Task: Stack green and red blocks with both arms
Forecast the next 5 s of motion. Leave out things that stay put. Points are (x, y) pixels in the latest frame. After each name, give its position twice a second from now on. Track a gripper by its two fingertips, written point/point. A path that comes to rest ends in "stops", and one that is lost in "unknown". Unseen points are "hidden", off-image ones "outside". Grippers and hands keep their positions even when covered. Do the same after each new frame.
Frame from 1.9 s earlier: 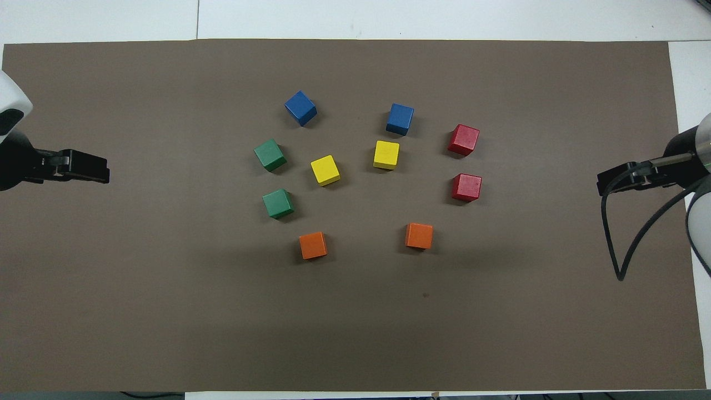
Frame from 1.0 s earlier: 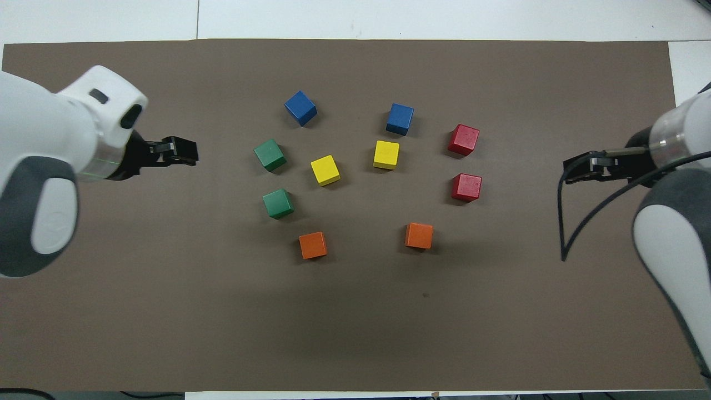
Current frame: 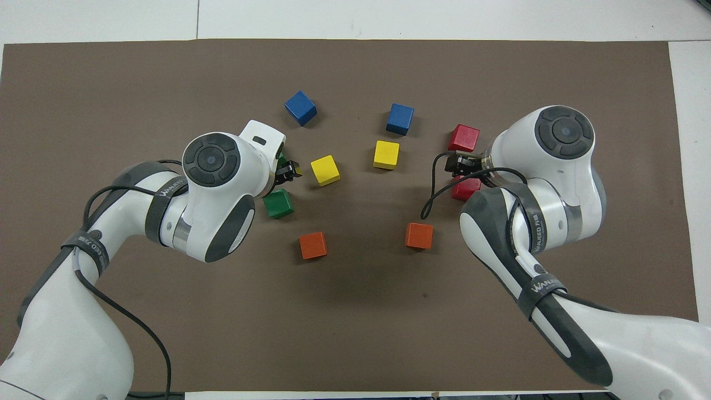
green block: (278, 203) (278, 203) (258, 199) (191, 186) (153, 177) (152, 177) (152, 177) (152, 177) (152, 177) hidden hidden
red block: (467, 187) (467, 187) (467, 187) (467, 187) (476, 186) (548, 176) (583, 176) (577, 178) stops
robot's left gripper: (287, 174)/(249, 188) (291, 181)/(255, 197) (294, 194)/(271, 206) (225, 183)/(202, 190) (161, 174)/(137, 175) (164, 174)/(141, 173) (170, 171)/(132, 171) (226, 116)/(188, 135) (272, 120)/(239, 142) (282, 136)/(250, 157) (281, 151)/(262, 161)
robot's right gripper: (497, 183)/(457, 172) (490, 196)/(451, 186) (485, 197)/(448, 188) (481, 196)/(449, 187) (476, 194)/(455, 188) (560, 179)/(536, 178) (587, 183)/(564, 183) (592, 181)/(559, 181) (602, 153)/(557, 150) (521, 138)/(479, 125) (489, 134)/(452, 119)

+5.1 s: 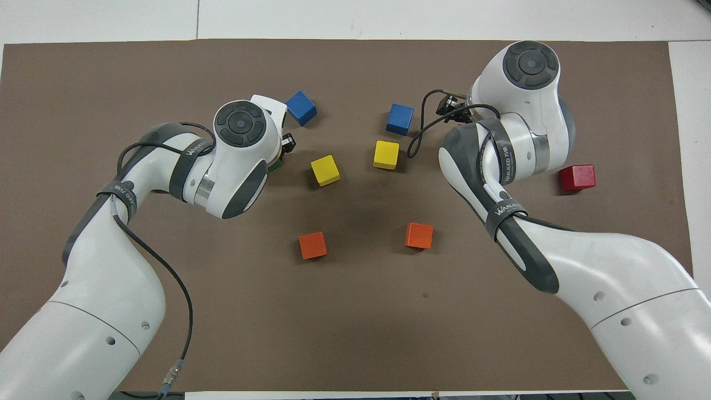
green block: hidden (152, 153) (142, 161) (138, 165) stops
red block: hidden (463, 139) hidden (561, 141) (589, 171) stops
robot's left gripper: (276, 153)/(257, 163) (175, 151)/(149, 155) (146, 161)/(121, 159) (154, 168)/(130, 167) (151, 170)/(127, 168) (160, 171)/(126, 169) (154, 166)/(111, 164) (105, 176)/(51, 174) (99, 184)/(43, 182) (100, 187)/(44, 184) (87, 183)/(26, 180)
robot's right gripper: (487, 133)/(450, 119) (482, 138)/(446, 124) (473, 141)/(453, 133) (545, 132)/(520, 131) (612, 164)/(587, 166) (601, 168)/(577, 170) (599, 171)/(575, 172) (614, 175)/(572, 178) (658, 163)/(604, 172) (668, 188)/(610, 199) (655, 193)/(600, 203)

